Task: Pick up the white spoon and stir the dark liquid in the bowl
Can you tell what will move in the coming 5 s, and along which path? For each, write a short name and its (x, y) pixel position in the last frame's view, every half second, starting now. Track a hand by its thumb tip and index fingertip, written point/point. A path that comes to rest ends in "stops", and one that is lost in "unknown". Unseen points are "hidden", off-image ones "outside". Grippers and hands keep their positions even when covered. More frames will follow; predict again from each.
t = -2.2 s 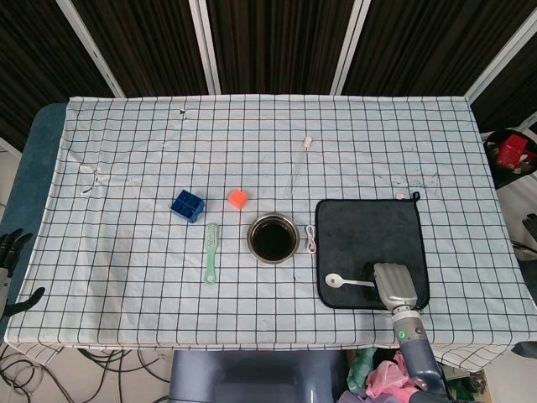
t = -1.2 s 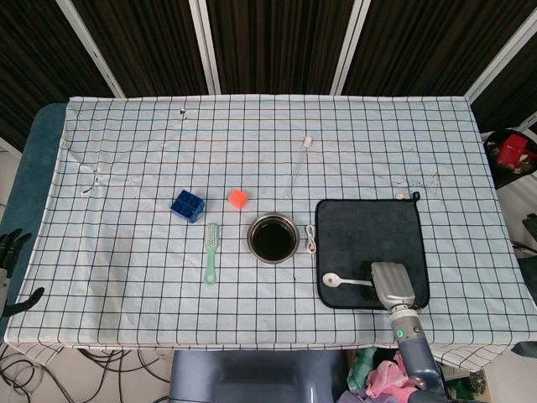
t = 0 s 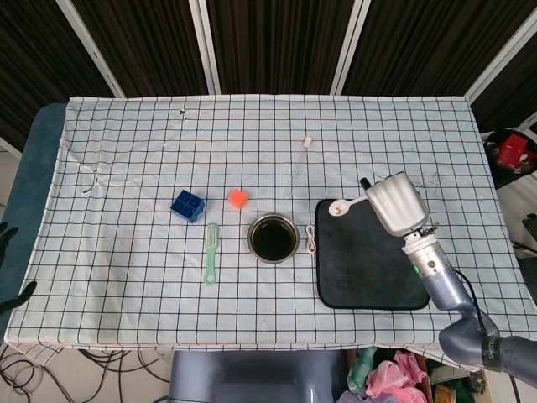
white plastic spoon: (352, 203) (328, 204) (305, 212) (287, 229) (286, 233) (283, 236) (277, 235) (275, 229) (283, 223) (289, 232) (282, 240)
left robot hand: (34, 283)/(17, 228) (31, 277)/(10, 223) (29, 272)/(5, 220) (29, 271)/(6, 218) (29, 271)/(6, 219) (28, 271)/(5, 219) stops
right robot hand: (370, 196)/(363, 181) (341, 200)/(334, 190) (313, 210)/(307, 205) (292, 227)/(284, 226) (288, 231)/(281, 232) (285, 234)/(279, 235) (279, 232)/(272, 233) (278, 227)/(271, 226) (286, 222)/(279, 220) (292, 230)/(285, 230) (285, 238)/(278, 238)

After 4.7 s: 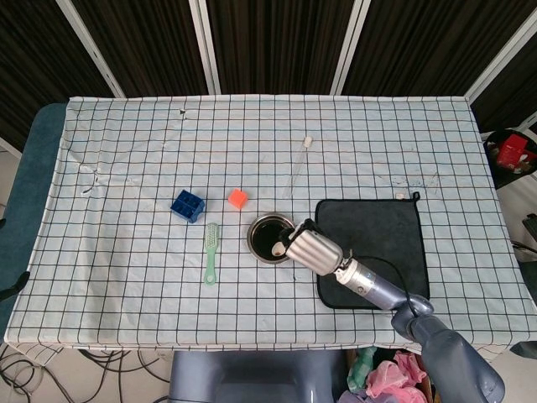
white plastic spoon: (288, 239) (279, 241) (269, 237) (275, 225) (282, 226) (279, 237) (273, 242) (270, 235) (275, 228) (280, 232) (280, 241)
right robot hand: (290, 238)/(284, 238) (281, 238)/(274, 238) (272, 234)/(264, 233) (278, 223)/(271, 221) (284, 223)/(277, 222) (282, 235)/(275, 235) (275, 240)/(268, 241) (272, 234)/(265, 233) (278, 226)/(271, 224) (282, 229)/(276, 229) (282, 238)/(275, 239)

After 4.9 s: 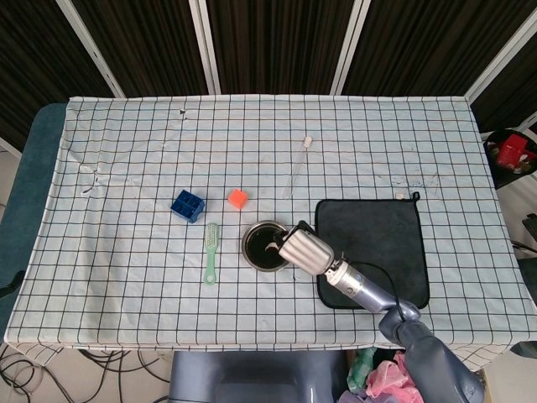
white plastic spoon: (281, 240) (274, 243) (268, 242) (270, 234) (278, 229) (282, 238) (276, 246) (271, 244) (274, 242) stops
right robot hand: (284, 238)/(277, 238) (277, 240)/(270, 242) (271, 240)/(263, 241) (272, 232)/(264, 232) (281, 227)/(274, 226) (284, 236)/(277, 236) (278, 243)/(271, 244) (274, 242)/(266, 243) (278, 237)/(267, 228) (309, 217)/(296, 191) (391, 211)/(384, 164)

